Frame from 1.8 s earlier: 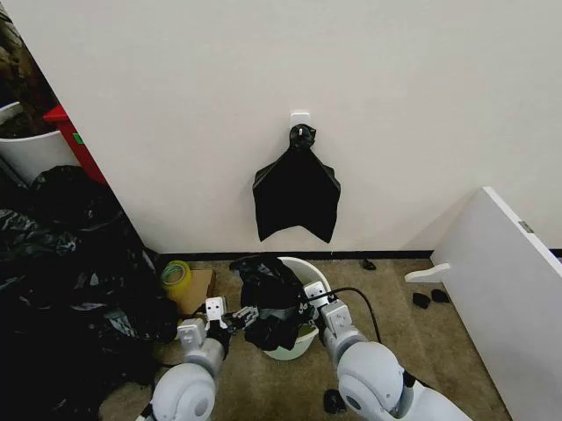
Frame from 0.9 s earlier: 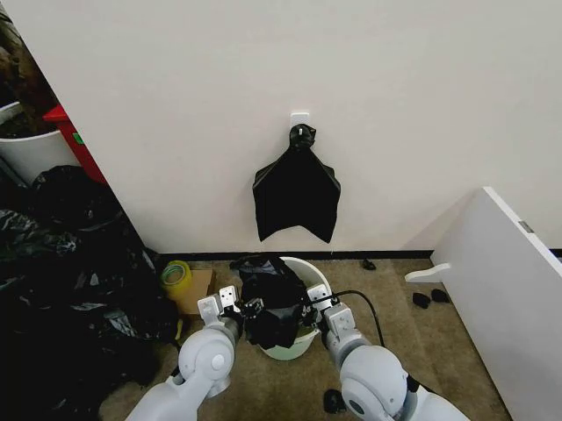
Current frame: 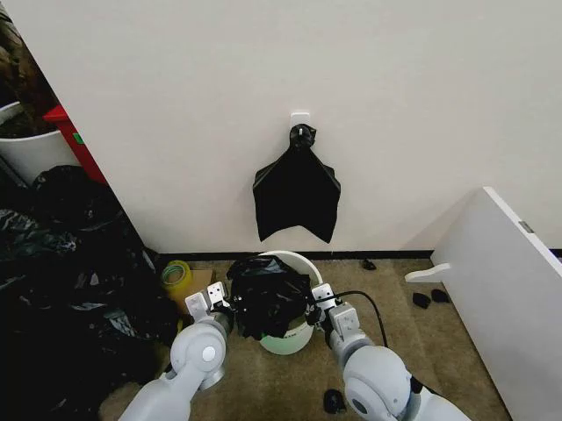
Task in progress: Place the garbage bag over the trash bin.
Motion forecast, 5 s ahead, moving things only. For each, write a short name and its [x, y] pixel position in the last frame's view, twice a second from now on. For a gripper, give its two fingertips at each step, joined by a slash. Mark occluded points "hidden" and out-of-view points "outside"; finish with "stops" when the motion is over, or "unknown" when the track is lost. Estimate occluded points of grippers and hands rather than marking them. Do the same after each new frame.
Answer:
black garbage bag: [269, 296] [270, 293] [265, 295] [260, 299] [257, 305] [258, 313] [259, 315] [262, 313] [269, 312] [281, 319] [287, 322]
white round trash bin: [278, 301] [262, 291] [256, 291] [256, 293] [256, 296] [254, 303] [255, 303] [257, 305] [264, 305] [272, 305] [280, 302]
robot's left gripper: [239, 296]/[240, 296] [222, 290]/[223, 289] [212, 290]/[213, 290] [212, 287]/[213, 287] [212, 277]/[214, 277] [212, 280]/[213, 280] [212, 278]/[213, 278] [214, 277]/[216, 277] [229, 274]/[230, 274] [238, 271]/[239, 272] [249, 271]/[251, 271]
robot's right gripper: [308, 290]/[307, 290] [332, 283]/[332, 283] [328, 288]/[324, 289] [323, 273]/[303, 291] [281, 272]/[258, 310] [261, 282]/[251, 300] [263, 293]/[263, 293] [268, 271]/[267, 271] [307, 243]/[307, 243] [324, 258]/[324, 258] [319, 270]/[319, 270]

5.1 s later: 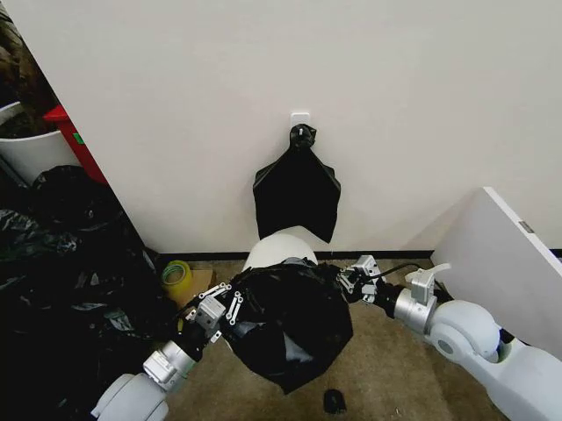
black garbage bag: [288, 323] [284, 319] [270, 303] [254, 291] [255, 292] [256, 291] [257, 286] [260, 281] [262, 276] [262, 276] [261, 283]
white round trash bin: [281, 302] [278, 303] [267, 298] [251, 293] [252, 294] [253, 294] [254, 290] [257, 285] [260, 279] [259, 279] [258, 285]
robot's left gripper: [250, 271]/[252, 272] [242, 269]/[243, 270] [230, 267]/[231, 267] [208, 271]/[210, 271] [211, 274]/[212, 274] [212, 273]/[213, 273] [211, 270]/[212, 270] [222, 267]/[222, 266] [219, 270]/[220, 269] [216, 274]/[217, 274] [210, 266]/[211, 266]
robot's right gripper: [319, 269]/[319, 269] [319, 266]/[317, 269] [343, 244]/[329, 255] [356, 261]/[324, 270] [314, 281]/[289, 290] [308, 284]/[303, 286] [321, 273]/[321, 273] [322, 281]/[321, 281] [311, 288]/[311, 288] [354, 274]/[337, 273] [336, 281]/[305, 294]

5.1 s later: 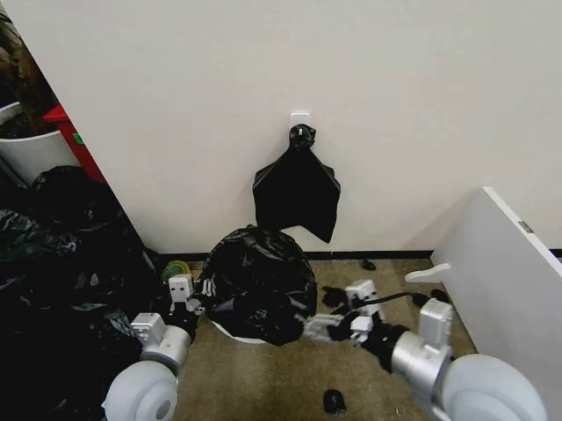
black garbage bag: [261, 284] [266, 299] [270, 300] [267, 290] [262, 291] [262, 293] [265, 294] [266, 295] [265, 294] [264, 291] [262, 287]
white round trash bin: [258, 286] [265, 298] [268, 299] [264, 290] [261, 291] [263, 294] [266, 296] [267, 296] [266, 294] [264, 291] [263, 287]
robot's left gripper: [213, 267]/[214, 267] [224, 273]/[225, 274] [229, 272]/[230, 272] [220, 276]/[221, 276] [220, 290]/[221, 289] [219, 290]/[220, 289] [223, 292]/[224, 292] [226, 294]/[226, 294] [220, 289]/[221, 289] [211, 283]/[212, 282] [211, 272]/[212, 271]
robot's right gripper: [322, 289]/[290, 304] [298, 306]/[275, 316] [292, 314]/[286, 317] [287, 304]/[286, 304] [268, 318]/[268, 318] [272, 353]/[272, 353] [286, 349]/[286, 350] [289, 358]/[289, 358] [296, 351]/[291, 371] [315, 324]/[303, 370] [342, 263]/[322, 287]

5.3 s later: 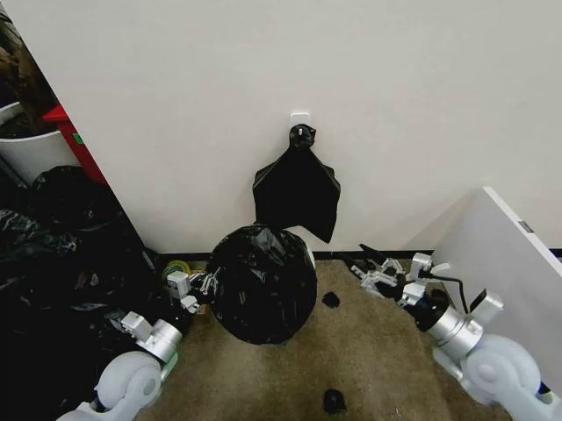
black garbage bag: [262, 285] [265, 293] [268, 301] [270, 309] [274, 309] [276, 307] [275, 300] [265, 282] [275, 297] [294, 305] [296, 307]
white round trash bin: [263, 285] [267, 291] [271, 297] [276, 303] [278, 304] [279, 302] [277, 297] [265, 282] [275, 296] [294, 305] [296, 307]
robot's left gripper: [221, 258]/[222, 258] [227, 265]/[227, 266] [230, 267]/[231, 267] [232, 268]/[233, 268] [234, 268]/[235, 268] [237, 270]/[238, 270] [239, 268]/[240, 269] [224, 259]/[225, 259] [235, 279]/[235, 279] [254, 285]/[255, 285] [256, 283]/[257, 283]
robot's right gripper: [358, 246]/[342, 256] [350, 256]/[340, 270] [331, 267]/[323, 280] [322, 274]/[320, 279] [318, 274]/[318, 275] [323, 266]/[323, 266] [332, 265]/[330, 266] [373, 245]/[353, 245] [327, 276]/[307, 277] [299, 301]/[297, 301] [292, 299]/[292, 299]

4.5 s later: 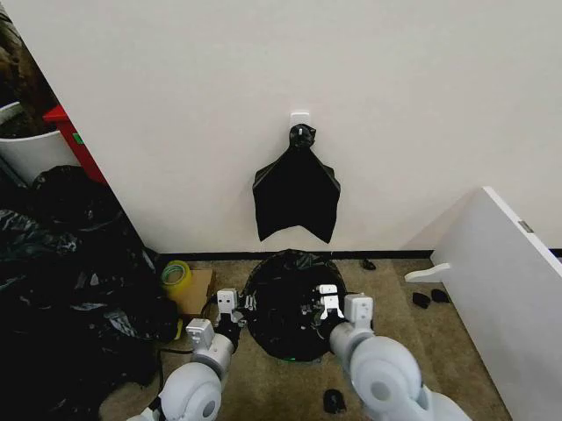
black garbage bag: [294, 305] [296, 307] [297, 308] [299, 311] [301, 314] [307, 319] [312, 323] [314, 324] [315, 325] [319, 330] [312, 326]
white round trash bin: [294, 305] [296, 307] [297, 308] [299, 311] [301, 314] [307, 319] [312, 323] [314, 324] [315, 325] [319, 330] [312, 325]
robot's left gripper: [254, 285]/[255, 285] [256, 283]/[257, 283] [255, 282]/[256, 282] [258, 285]/[259, 285] [259, 285]/[260, 286] [266, 289]/[267, 289] [270, 292]/[271, 292] stops
robot's right gripper: [299, 301]/[297, 301] [292, 299]/[292, 299] [304, 299]/[304, 299] [286, 303]/[285, 303] [286, 301]/[286, 301] [300, 311]/[300, 311] [291, 300]/[291, 300] [303, 307]/[303, 307] [303, 302]/[303, 302] [298, 306]/[297, 306] [297, 305]/[297, 305]

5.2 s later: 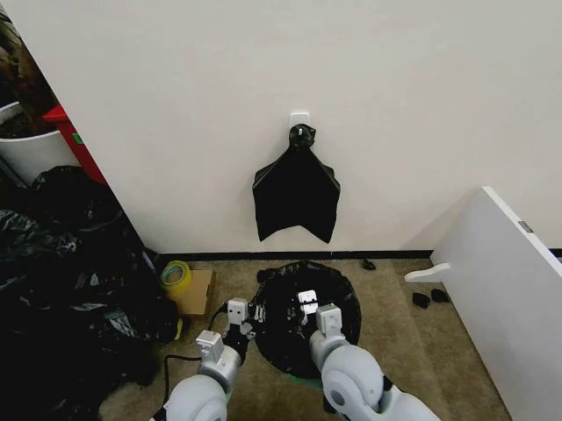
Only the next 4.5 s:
black garbage bag: [306, 321] [295, 315] [286, 309] [290, 301] stops
white round trash bin: [306, 320] [295, 315] [286, 309] [289, 304] stops
robot's left gripper: [265, 294]/[266, 294] [247, 293]/[248, 293] [247, 303]/[248, 303] [244, 295]/[255, 291] [236, 298]/[264, 291] [235, 296]/[264, 289] [207, 288]/[246, 293] [165, 316]/[212, 315] [175, 309]/[222, 309] [175, 317]/[221, 316]
robot's right gripper: [291, 301]/[288, 302] [317, 276]/[294, 282] [384, 257]/[348, 258] [383, 258]/[347, 258] [386, 262]/[351, 260] [392, 265]/[355, 263] [439, 269]/[396, 265] [432, 292]/[383, 293] [430, 297]/[382, 297] [427, 280]/[380, 280]

